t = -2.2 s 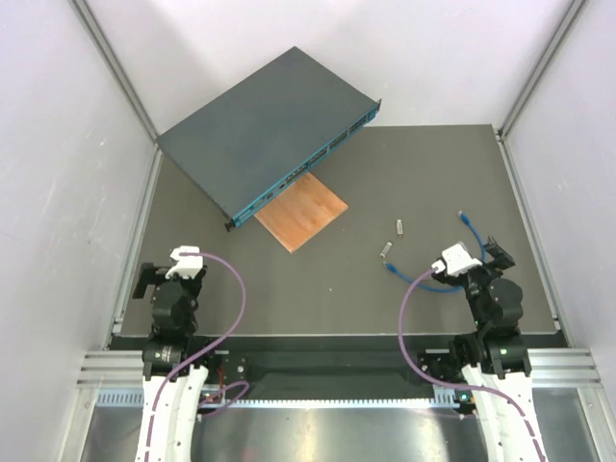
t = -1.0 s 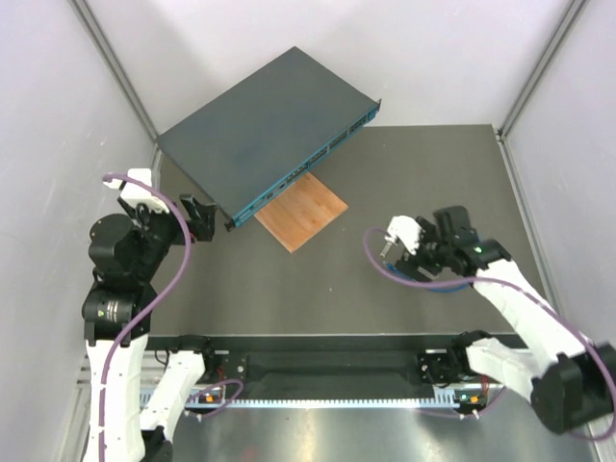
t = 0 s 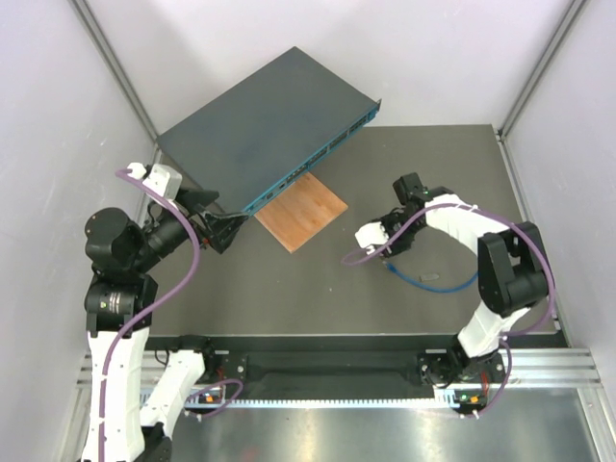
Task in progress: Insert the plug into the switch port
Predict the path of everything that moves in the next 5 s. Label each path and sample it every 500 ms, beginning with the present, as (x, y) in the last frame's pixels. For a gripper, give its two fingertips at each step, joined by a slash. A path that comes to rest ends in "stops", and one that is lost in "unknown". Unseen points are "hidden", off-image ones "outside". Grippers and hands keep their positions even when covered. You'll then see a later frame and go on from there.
small silver transceiver plug: hidden hidden hidden (383, 215) (352, 204) (331, 209) (331, 213) (339, 218) (340, 218) (338, 215) (332, 205)
robot's left gripper: (218, 191)/(247, 210) (224, 192)/(251, 210) (225, 189)/(252, 208) (232, 170)/(254, 191) (302, 193)/(315, 207) (312, 202)/(325, 208) (325, 206)/(325, 206) (331, 206)/(331, 206) (333, 206)/(333, 206) (333, 205)/(333, 205) (297, 162)/(310, 162)
robot's right gripper: (391, 250)/(383, 235) (392, 252)/(385, 242) (392, 249)/(392, 248) (392, 219)/(392, 218) (357, 210)/(357, 209) (341, 216)/(341, 215) (338, 218)/(338, 217) (363, 242)/(372, 207) (345, 236)/(348, 209) (342, 220)/(344, 211) (341, 210)/(342, 207)

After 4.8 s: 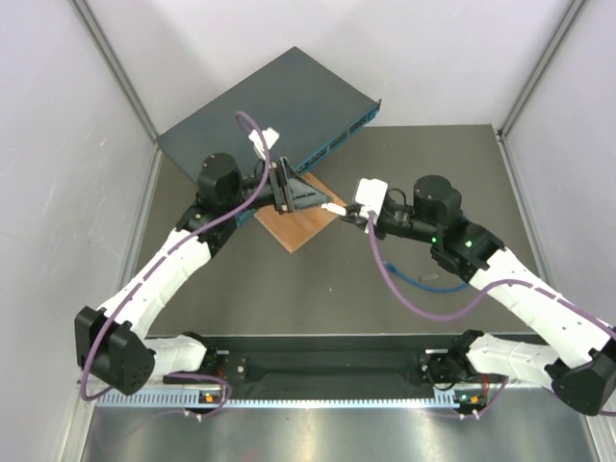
small silver transceiver plug: (335, 209) (323, 202) (310, 197) (299, 192) (297, 191) (295, 189) (294, 188) (295, 187) (298, 185) stops
robot's left gripper: (323, 198)/(330, 195) (241, 139)/(269, 144) (227, 159)/(259, 166) (225, 159)/(256, 162) (225, 159)/(256, 160) (226, 159)/(256, 160) stops
robot's right gripper: (341, 214)/(342, 210) (325, 212)/(327, 209) (314, 209)/(316, 206) (308, 201)/(310, 199) (306, 201)/(308, 198) (304, 198)/(306, 195) stops

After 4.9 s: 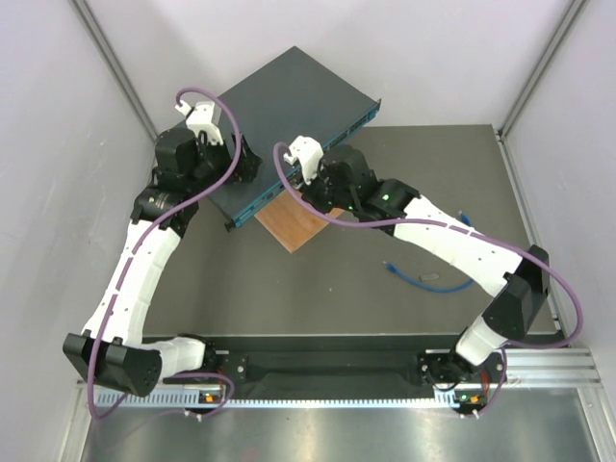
robot's right gripper: (306, 194)/(308, 192) (307, 194)/(309, 191) (307, 194)/(309, 191) (302, 193)/(304, 190) (295, 188)/(297, 186) (288, 194)/(299, 183) (318, 202)/(323, 196) (300, 193)/(304, 189) (297, 188)/(298, 187) (295, 187)/(296, 186) (293, 186)/(293, 186)

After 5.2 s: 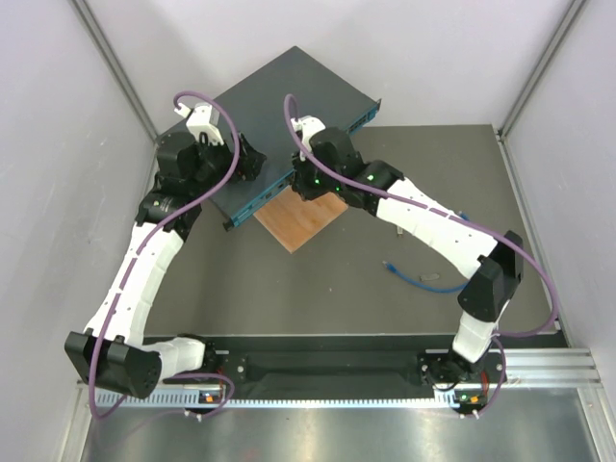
small silver transceiver plug: (399, 228) (399, 228) (399, 228) (399, 228) (399, 228) (399, 228) (399, 228) (399, 228) (399, 228) (396, 222) (380, 192)
robot's left gripper: (239, 157)/(265, 157) (241, 156)/(266, 155) (243, 154)/(267, 152) (244, 154)/(266, 152) (245, 155)/(267, 153) (246, 154)/(269, 152) (249, 154)/(274, 153) (251, 154)/(275, 156) (246, 153)/(272, 155) (246, 152)/(272, 154) (275, 144)/(296, 156)
robot's right gripper: (292, 186)/(293, 186) (291, 186)/(291, 186) (290, 187)/(290, 187) (289, 188)/(289, 188) (289, 188)/(289, 188) (290, 189)/(294, 187) (356, 205)/(375, 185) (397, 225)/(411, 219) (393, 223)/(403, 221) (394, 223)/(395, 223) (381, 146)/(381, 145)

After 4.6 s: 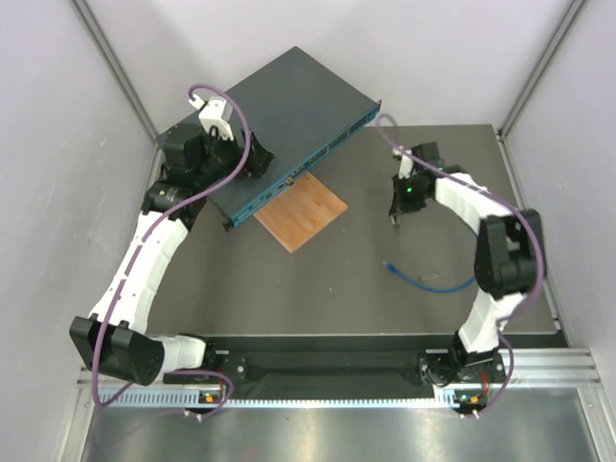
small silver transceiver plug: (395, 219) (376, 186) (358, 152) (350, 155) (344, 165) (342, 190) (344, 211) (341, 212) (350, 181) (339, 174) (330, 170)
robot's left gripper: (247, 152)/(273, 155) (294, 147)/(312, 164) (347, 160)/(354, 181) (355, 162)/(359, 175) (356, 170)/(357, 173) (340, 200)/(340, 205) (343, 215)/(343, 221) (341, 214)/(342, 219) (320, 168)/(329, 182) (318, 152)/(321, 151) (321, 162)/(322, 158)
robot's right gripper: (393, 213)/(394, 213) (379, 139)/(379, 139) (358, 142)/(358, 141) (347, 149)/(347, 148) (344, 165)/(346, 151) (371, 198)/(374, 172) (349, 220)/(349, 198) (343, 212)/(343, 209) (354, 181)/(355, 177) (341, 176)/(342, 172) (333, 170)/(333, 167)

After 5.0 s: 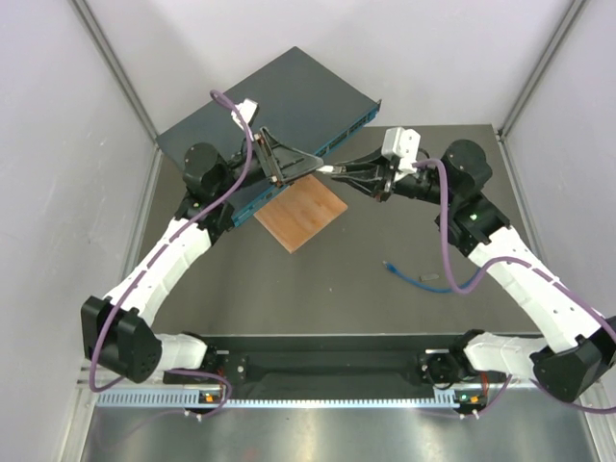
small silver transceiver plug: (329, 169) (328, 169) (328, 175) (327, 179) (326, 183) (324, 186) (324, 186) (314, 189) hidden (307, 192) (306, 190)
robot's left gripper: (321, 162)/(322, 159) (323, 162)/(323, 161) (323, 166)/(323, 166) (322, 170)/(322, 170) (320, 174)/(320, 174) (322, 179)/(322, 179) (321, 178)/(322, 178) (293, 157)/(304, 149) (231, 135)/(257, 130) (238, 149)/(265, 150) (283, 170)/(291, 165)
robot's right gripper: (332, 171)/(333, 167) (326, 171)/(327, 168) (331, 189)/(337, 169) (328, 201)/(333, 180) (334, 196)/(340, 175) (328, 196)/(333, 177) (329, 193)/(330, 188) (327, 196)/(329, 192) (304, 204)/(306, 201) (305, 200)/(308, 197) (313, 200)/(316, 196)

